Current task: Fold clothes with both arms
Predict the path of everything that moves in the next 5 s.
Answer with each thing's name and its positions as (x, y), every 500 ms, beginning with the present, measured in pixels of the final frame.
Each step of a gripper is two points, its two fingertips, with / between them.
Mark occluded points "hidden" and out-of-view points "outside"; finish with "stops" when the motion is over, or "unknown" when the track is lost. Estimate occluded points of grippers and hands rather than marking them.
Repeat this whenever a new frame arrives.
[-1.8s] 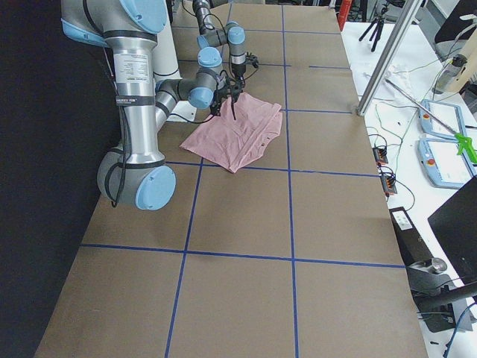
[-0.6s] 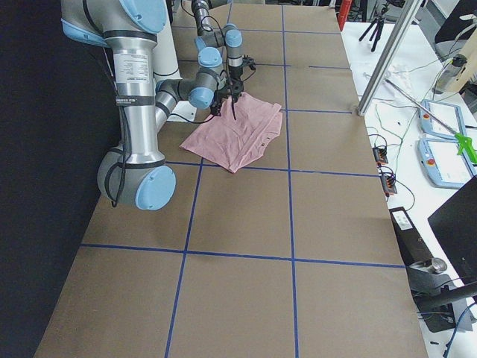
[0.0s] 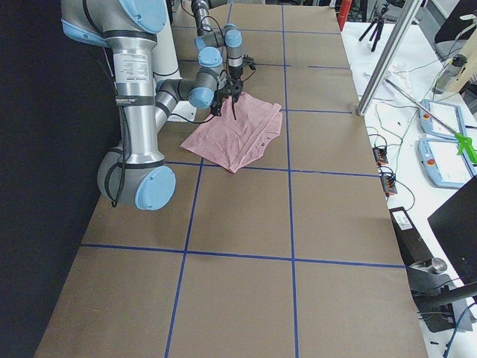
pink shirt: (236, 132) (242, 126) (248, 120) (256, 116) (265, 113) (274, 110) stops
robot's left gripper: (238, 94)/(239, 95) (243, 92)/(243, 92) (262, 84)/(262, 85) (290, 81)/(290, 81) (311, 86)/(311, 86) (317, 89)/(317, 89) (313, 80)/(315, 87) (293, 66)/(294, 72) (257, 65)/(263, 69) (231, 78)/(238, 85) (229, 82)/(237, 89)
robot's right gripper: (227, 99)/(220, 116) (228, 100)/(221, 116) (230, 101)/(223, 117) (233, 101)/(226, 117) (236, 101)/(229, 117) stops

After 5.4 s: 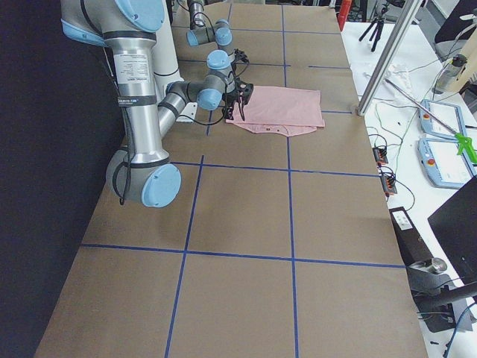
robot's right gripper: (239, 104)/(232, 119) (240, 103)/(233, 119) (240, 103)/(233, 119) (237, 107)/(230, 122) (236, 108)/(226, 120) (238, 111)/(228, 121) (240, 114)/(230, 124) (239, 117)/(230, 127) (238, 118)/(230, 127) (235, 122)/(233, 124) (235, 121)/(234, 122)

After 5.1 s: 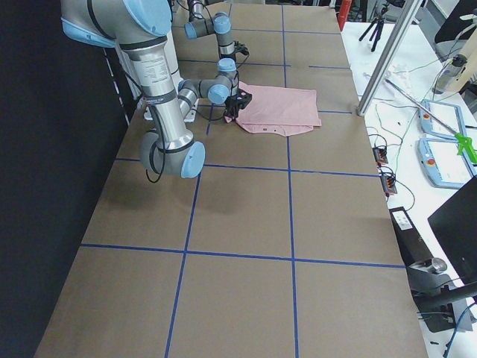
pink shirt: (274, 108) (273, 108) (272, 108) (265, 106) (260, 105) (264, 106) (267, 107) (274, 108) (279, 109) stops
robot's left gripper: (234, 85)/(234, 85) (234, 84)/(234, 85) (230, 83)/(230, 83) (215, 77)/(215, 77) (218, 74)/(219, 74) (238, 72)/(238, 72) (244, 74)/(245, 74) (284, 79)/(285, 79) (301, 69)/(307, 73) (301, 62)/(307, 66) (307, 28)/(309, 34)
robot's right gripper: (235, 120)/(234, 121) (235, 118)/(235, 119) (232, 115)/(232, 116) (222, 112)/(222, 112) (225, 109)/(224, 109) (242, 107)/(241, 108) (250, 107)/(250, 108) (288, 111)/(287, 111) (315, 113)/(309, 123) (332, 115)/(324, 128) (337, 143)/(335, 160)

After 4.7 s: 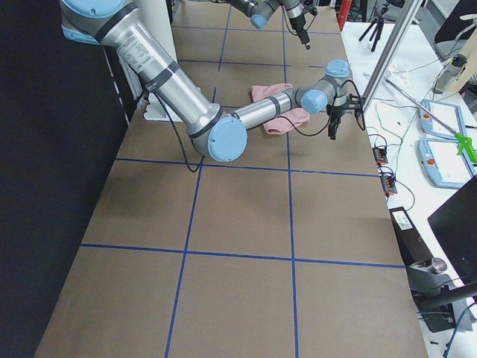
robot's left gripper: (303, 51)/(308, 55) (307, 17)/(308, 24) outside outside outside/(275, 4) outside/(272, 4) stops
robot's right gripper: (337, 121)/(331, 136) (332, 161)/(332, 180) (296, 199)/(300, 223) (274, 206)/(277, 231) (268, 215)/(270, 240) (260, 226)/(260, 252) (255, 235)/(253, 261) stops

